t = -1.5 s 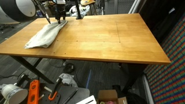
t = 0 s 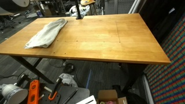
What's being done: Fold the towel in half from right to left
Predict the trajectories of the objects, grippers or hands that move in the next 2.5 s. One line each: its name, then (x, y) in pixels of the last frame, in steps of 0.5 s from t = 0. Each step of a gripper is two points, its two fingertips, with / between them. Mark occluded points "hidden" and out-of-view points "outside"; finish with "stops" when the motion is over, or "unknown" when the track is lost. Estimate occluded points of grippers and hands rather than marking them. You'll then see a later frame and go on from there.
gripper: (59, 15)/(61, 13) (64, 15)/(63, 14) (65, 14)/(61, 14) (61, 10)/(56, 10) (58, 7)/(52, 8) (52, 7)/(46, 8)

